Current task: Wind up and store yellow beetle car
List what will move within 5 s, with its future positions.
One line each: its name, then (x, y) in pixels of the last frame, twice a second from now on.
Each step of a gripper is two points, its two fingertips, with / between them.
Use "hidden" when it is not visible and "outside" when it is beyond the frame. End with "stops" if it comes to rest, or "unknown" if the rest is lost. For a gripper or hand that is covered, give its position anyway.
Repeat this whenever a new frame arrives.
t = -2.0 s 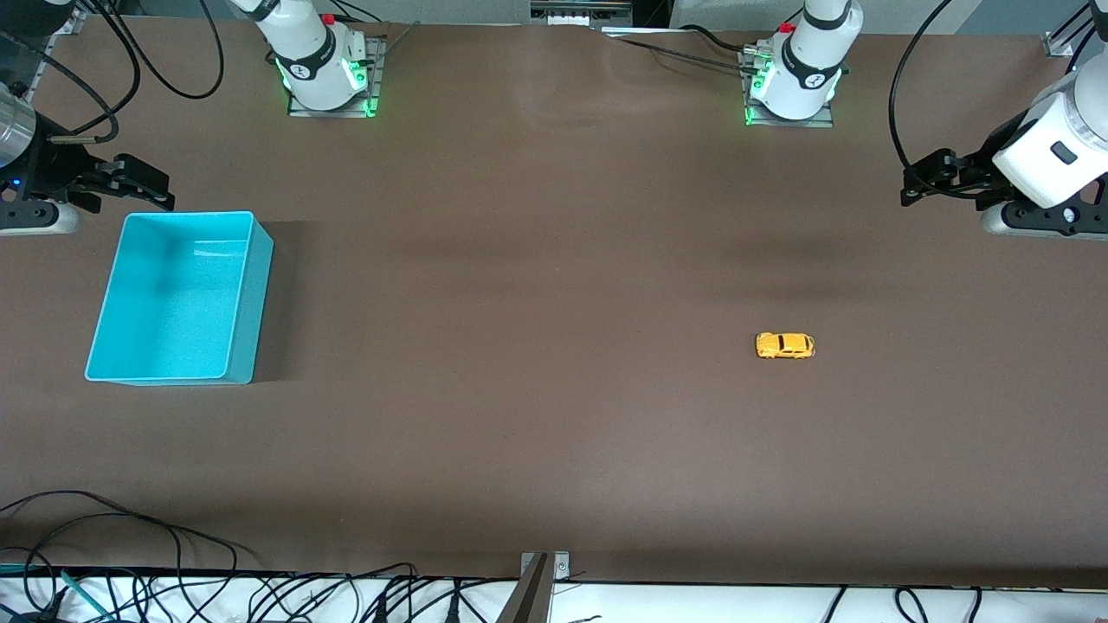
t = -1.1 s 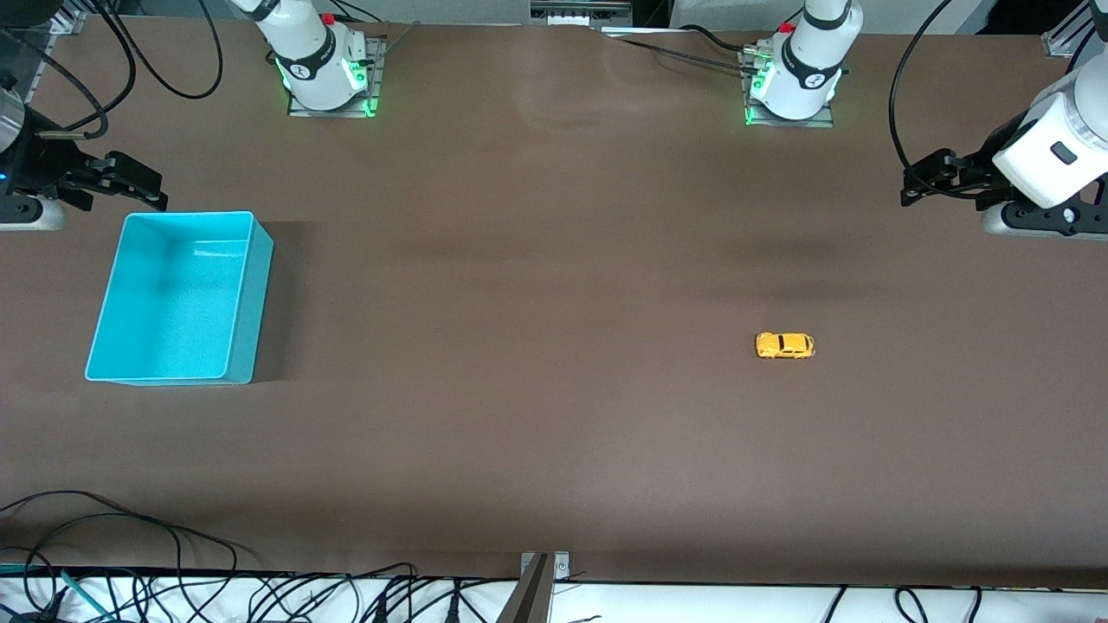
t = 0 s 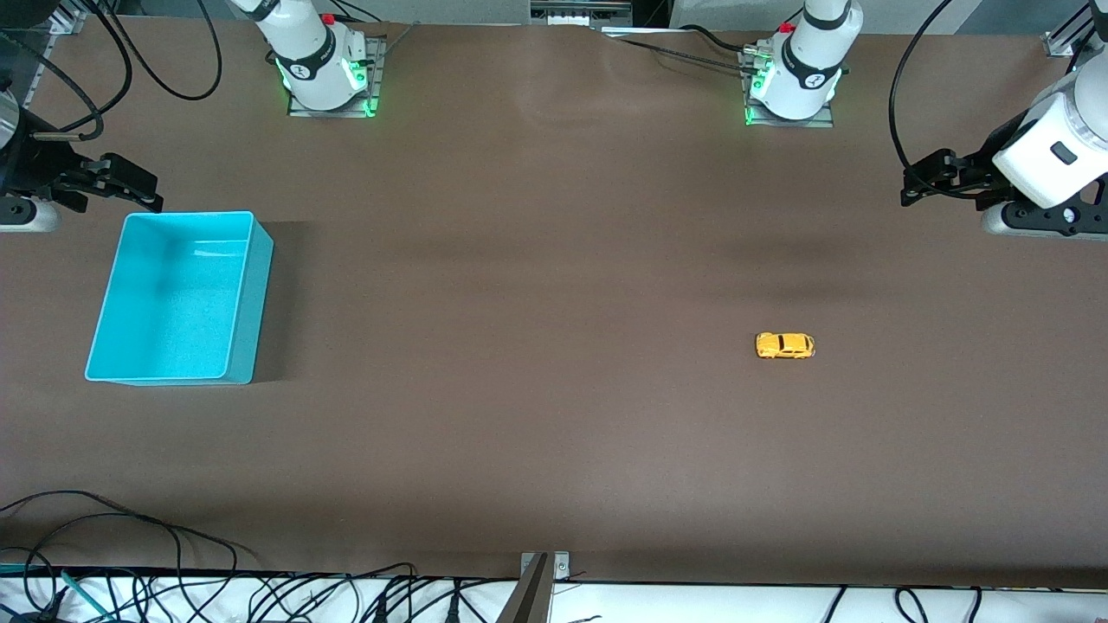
robot's left gripper: (906, 198)/(974, 202) (906, 198)/(974, 202) (906, 198)/(974, 202) (906, 198)/(974, 202) (906, 198)/(974, 202) (897, 187)/(964, 198) (894, 213)/(950, 242) (841, 264)/(879, 306) (808, 282)/(830, 327) (789, 304)/(797, 349) (785, 316)/(791, 360)

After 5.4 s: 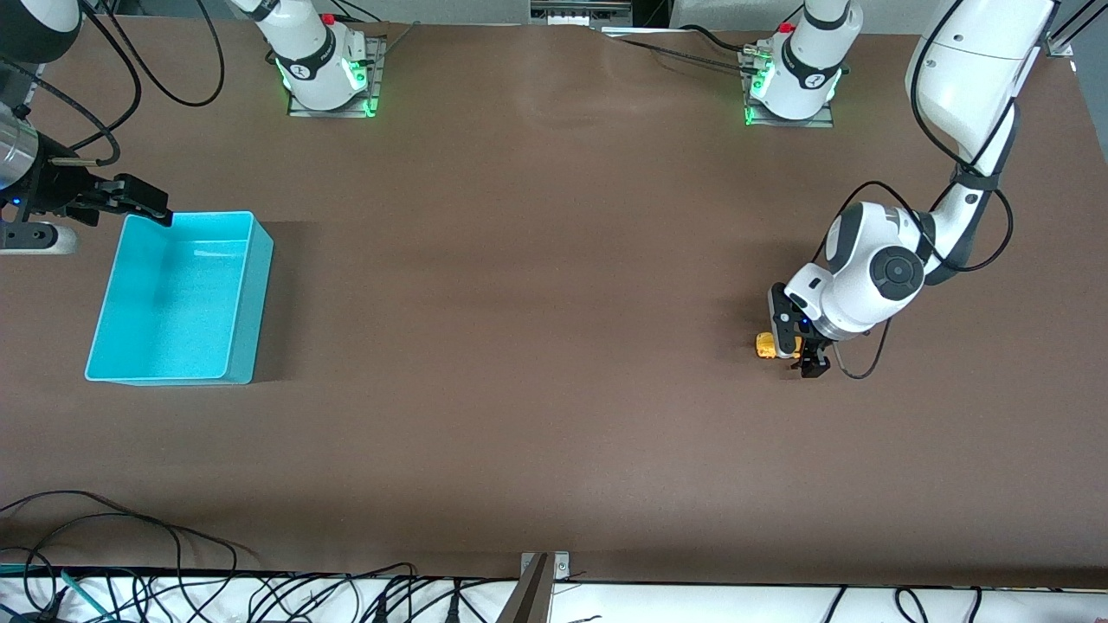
yellow beetle toy car: (784, 346) (784, 346) (786, 346) (812, 346) (861, 346) (876, 346) (860, 345) (721, 341) (465, 337) (352, 339) (296, 343)
robot's left gripper: (791, 323)/(798, 366) (789, 334)/(792, 356) (789, 335)/(792, 355) (821, 335)/(824, 356) (874, 336)/(877, 357) (891, 337)/(893, 358) (896, 325)/(902, 361) (904, 311)/(907, 358) (914, 274)/(929, 325) (945, 230)/(984, 276) (955, 202)/(1016, 235)
robot's right gripper: (100, 219)/(166, 219) (100, 219)/(166, 219) (100, 219)/(166, 219) (100, 219)/(166, 220) (97, 220)/(164, 220) (83, 218)/(152, 218) (70, 216)/(142, 218) (71, 216)/(143, 218) (74, 218)/(146, 219) (89, 228)/(159, 229) (113, 237)/(178, 236)

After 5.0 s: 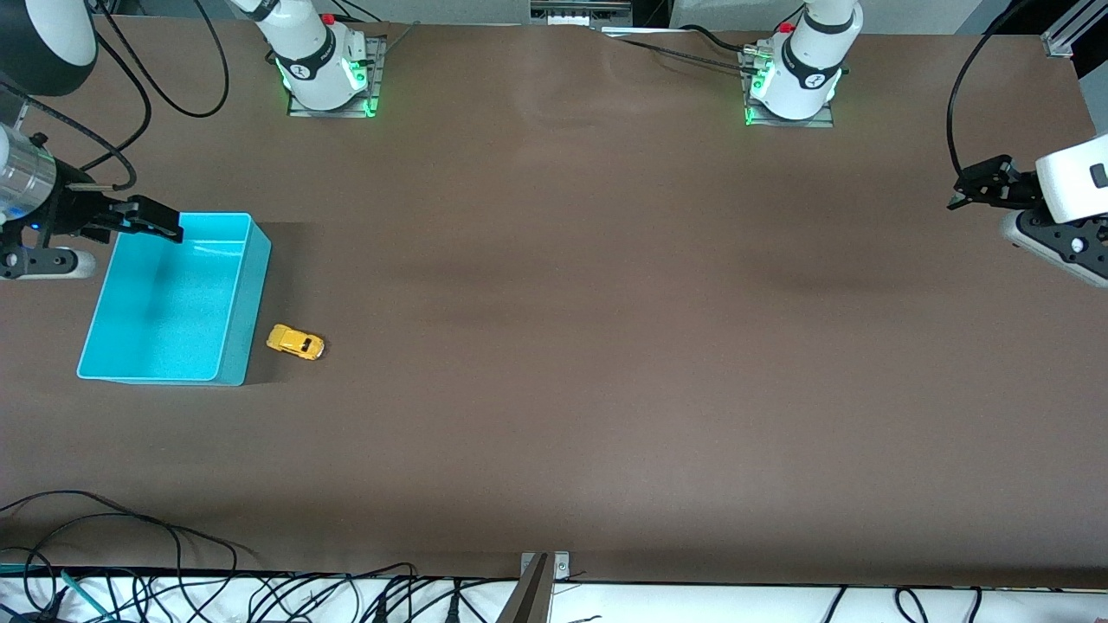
yellow beetle toy car: (296, 343) (296, 343) (296, 343) (296, 343) (296, 343) (299, 340) (292, 333) (272, 295) (216, 278) (182, 268) (166, 262)
robot's left gripper: (955, 203)/(1015, 236) (923, 197)/(990, 222) (920, 184)/(990, 197) (903, 189)/(974, 196) (899, 189)/(969, 195) (901, 190)/(971, 195) (901, 194)/(971, 198) (901, 198)/(971, 203) stops
robot's right gripper: (112, 237)/(177, 236) (181, 298)/(240, 282) (225, 341)/(270, 306) (263, 362)/(295, 323) (282, 360)/(310, 322) (294, 352)/(312, 325) (288, 347)/(299, 325) (267, 305)/(275, 281) (212, 291)/(216, 266) (183, 273)/(180, 249) (163, 266)/(156, 245)

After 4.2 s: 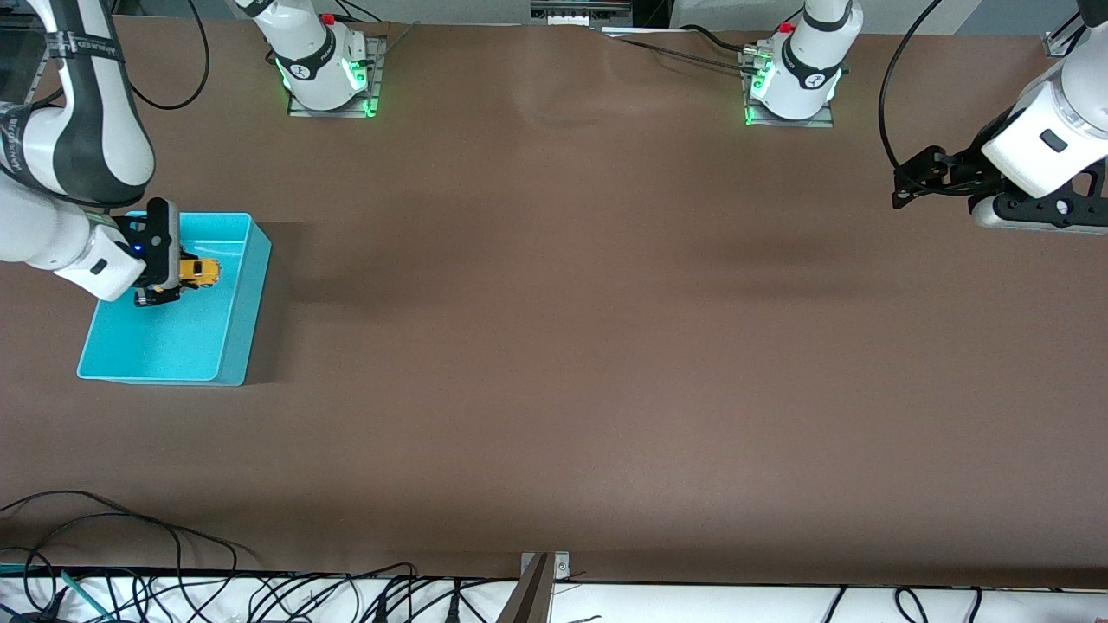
yellow beetle toy car: (190, 272) (175, 265) (162, 260) (181, 262) (192, 263) stops
robot's right gripper: (193, 286)/(193, 261) (168, 266)/(163, 243) (172, 272)/(164, 253) (191, 275)/(183, 258) (195, 274)/(179, 240) (166, 287)/(151, 246) (140, 280)/(142, 230) (131, 262)/(166, 213) (112, 251)/(174, 219) (106, 221)/(174, 204) (105, 198)/(173, 186)

